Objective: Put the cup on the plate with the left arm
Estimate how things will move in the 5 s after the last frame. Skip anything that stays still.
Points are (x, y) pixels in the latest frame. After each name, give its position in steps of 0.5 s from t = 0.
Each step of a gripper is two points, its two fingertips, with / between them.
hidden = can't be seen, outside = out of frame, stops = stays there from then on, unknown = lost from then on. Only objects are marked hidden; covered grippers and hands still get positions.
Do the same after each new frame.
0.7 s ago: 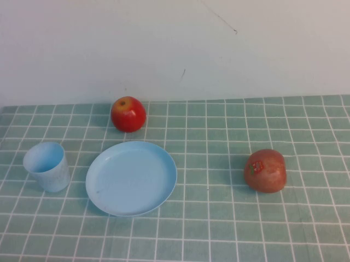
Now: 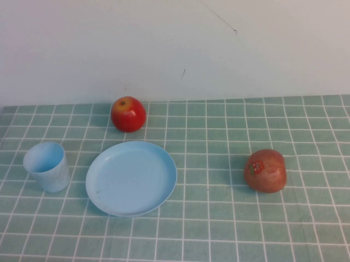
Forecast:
light blue cup: (48, 166) (48, 166) (48, 166) (48, 166) (48, 166) (48, 166) (48, 166) (48, 166) (47, 151) (80, 159) (112, 167)
robot's left gripper: outside outside outside outside outside (7, 141)/(7, 141) (7, 146)/(11, 145) (5, 159)/(30, 152) (35, 157)/(37, 156) (104, 140)/(105, 140) (119, 162)/(121, 163)

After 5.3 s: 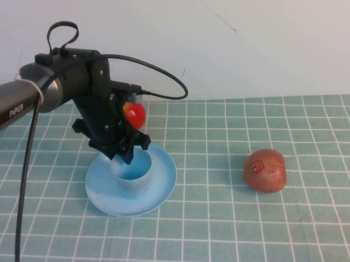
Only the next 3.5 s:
robot's left gripper: (116, 156)/(128, 159) (106, 86)/(106, 86) (115, 190)/(116, 191) (110, 209)/(110, 209) (49, 178)/(49, 178) outside outside outside

